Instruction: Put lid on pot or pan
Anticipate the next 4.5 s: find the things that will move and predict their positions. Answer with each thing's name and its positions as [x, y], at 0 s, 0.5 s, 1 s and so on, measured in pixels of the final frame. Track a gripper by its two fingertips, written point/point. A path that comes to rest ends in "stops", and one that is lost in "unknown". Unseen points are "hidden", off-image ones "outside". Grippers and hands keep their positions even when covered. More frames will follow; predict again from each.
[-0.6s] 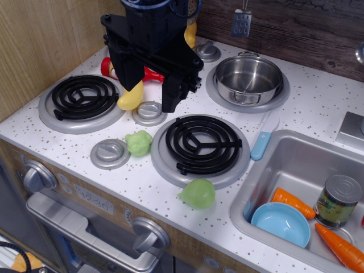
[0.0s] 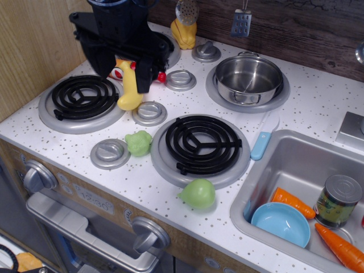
steel pot lid: hidden hidden hidden [140, 48] [140, 47] [139, 47] [140, 46] [151, 42] [182, 43] [204, 63]
yellow toy banana: [131, 88] [131, 88] [131, 88] [131, 88] [131, 88] [131, 88] [130, 91] [128, 96] stops
black gripper: [104, 77]/[143, 93] [114, 66]/[145, 79] [124, 55]/[147, 66] [134, 44]/[149, 52] [136, 40]/[147, 47] [136, 39]/[145, 44] [138, 37]/[145, 41] [149, 32]/[156, 35] [180, 31]/[188, 35] [200, 51]/[209, 55]

